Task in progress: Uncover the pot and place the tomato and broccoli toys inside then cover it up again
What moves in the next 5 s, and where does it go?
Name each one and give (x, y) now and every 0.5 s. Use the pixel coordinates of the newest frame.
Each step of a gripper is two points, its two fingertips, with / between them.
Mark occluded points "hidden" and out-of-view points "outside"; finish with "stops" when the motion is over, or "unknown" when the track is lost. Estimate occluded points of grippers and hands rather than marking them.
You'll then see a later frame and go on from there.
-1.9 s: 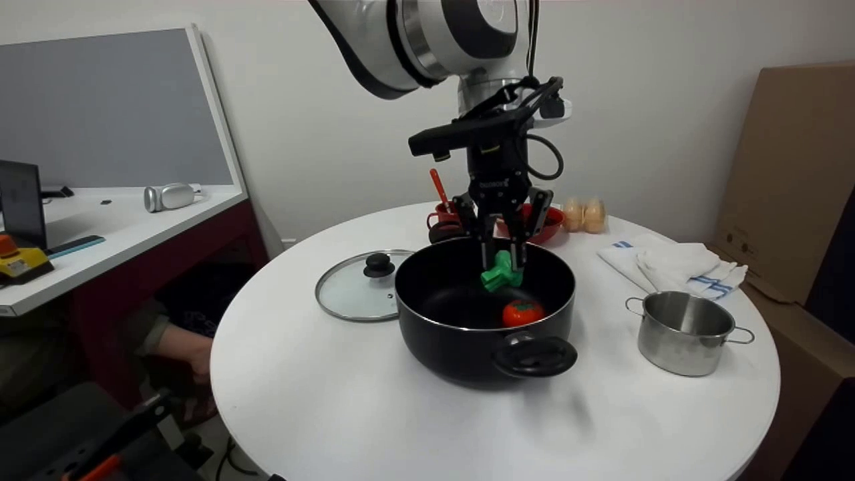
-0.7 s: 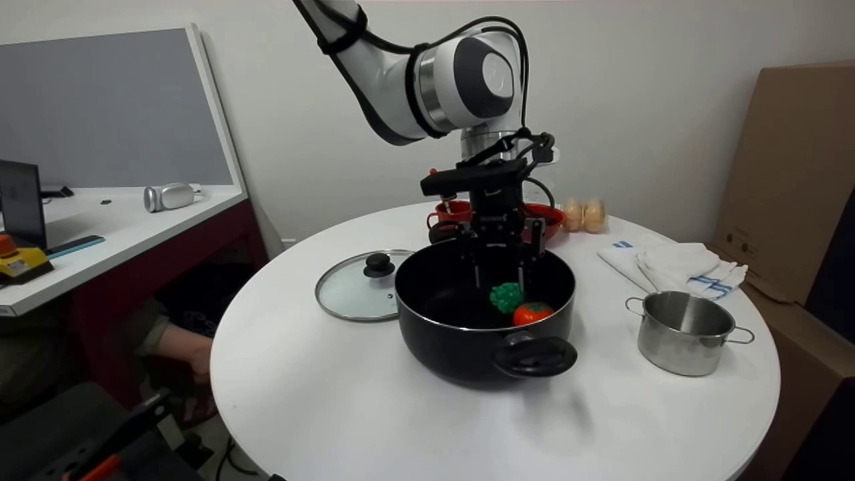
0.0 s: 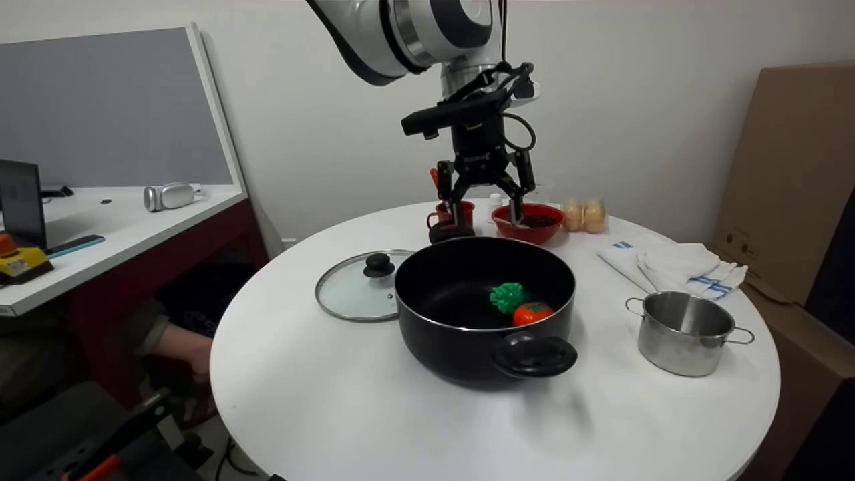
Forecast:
gripper: (516, 226)/(465, 228) (483, 167)/(436, 173) (436, 152)/(397, 157) (406, 175)/(371, 176) (405, 206)/(369, 203) (387, 218)/(351, 214) (411, 205)/(376, 202) (418, 215)/(384, 212) (397, 231)/(365, 227) (399, 253)/(368, 248) (397, 263)/(366, 258)

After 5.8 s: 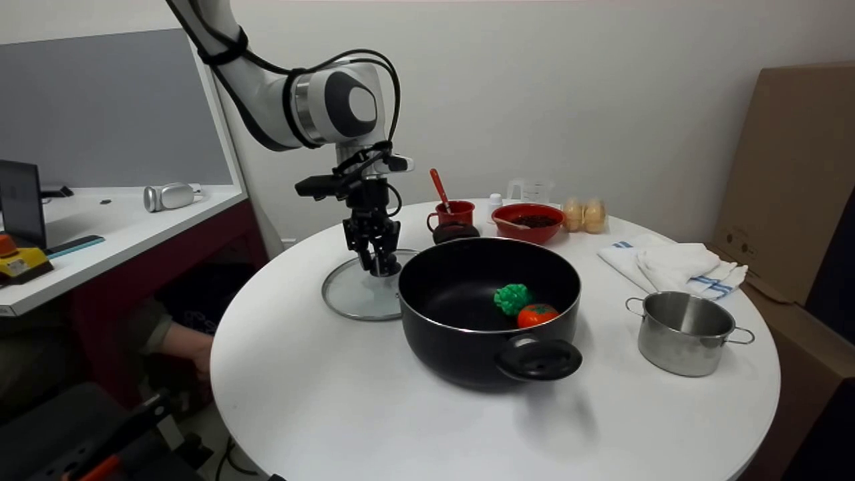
glass lid with black knob: (386, 283) (386, 283) (386, 283) (385, 281) (379, 269) (367, 232) (365, 198) (371, 166) (381, 140) (429, 149) (484, 180)
gripper: (384, 274)/(370, 271) (394, 264)/(366, 259) (397, 261)/(370, 256) (393, 262)/(377, 259) (387, 250)/(371, 248) (378, 214)/(363, 213) (363, 171)/(346, 172) (364, 128)/(347, 130) (390, 105)/(369, 110) (437, 105)/(412, 110) (499, 136)/(470, 138)

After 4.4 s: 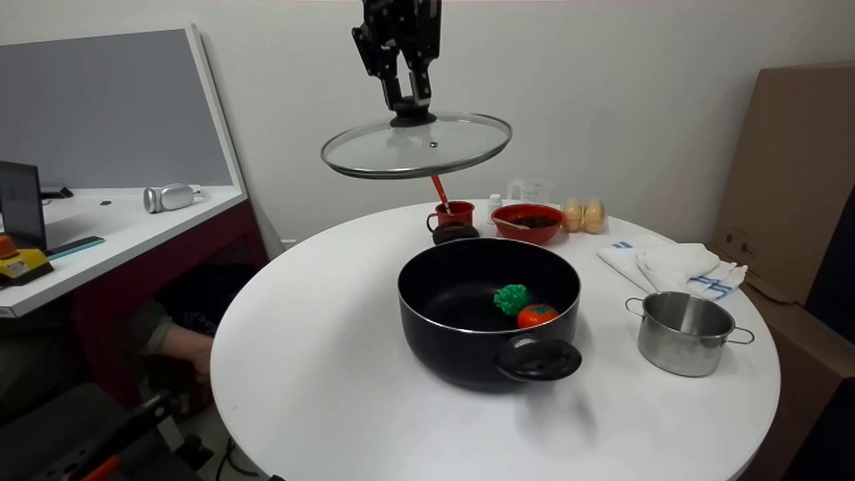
glass lid with black knob: (417, 144) (476, 170) (516, 218) (517, 236) (517, 252) (505, 260) (493, 269) (495, 279) (498, 281) (495, 279) (492, 278)
gripper: (426, 104)/(402, 109) (487, 127)/(459, 129) (524, 175)/(495, 173) (530, 199)/(502, 196) (525, 216)/(498, 213) (504, 223)/(479, 220) (503, 235)/(477, 232) (504, 246)/(478, 243) (507, 246)/(481, 244) (505, 246)/(479, 243) (500, 246)/(474, 243)

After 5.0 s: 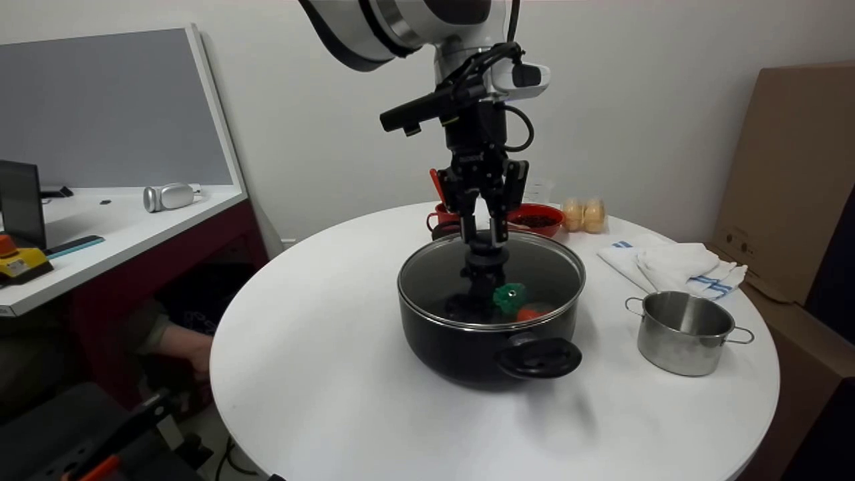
gripper: (500, 246)/(474, 243) (498, 246)/(473, 243) (490, 245)/(465, 242) (484, 246)/(460, 241) (484, 246)/(460, 242) (487, 244)/(463, 240) (491, 238)/(467, 235) (489, 237)/(463, 234) (510, 216)/(464, 218) (524, 214)/(475, 215) (517, 217)/(470, 216)

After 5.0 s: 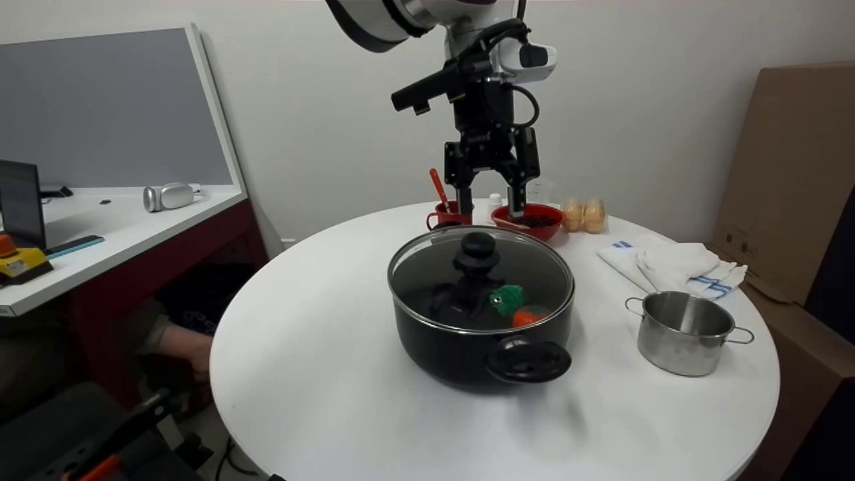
gripper: (517, 217)/(470, 216) (507, 218)/(461, 216) (508, 242)/(465, 234) (503, 249)/(479, 242) (511, 255)/(483, 245) (514, 265)/(478, 247) (505, 263)/(484, 251) (504, 261)/(484, 250) (497, 260)/(478, 248) (486, 271)/(458, 252) (488, 255)/(454, 234)

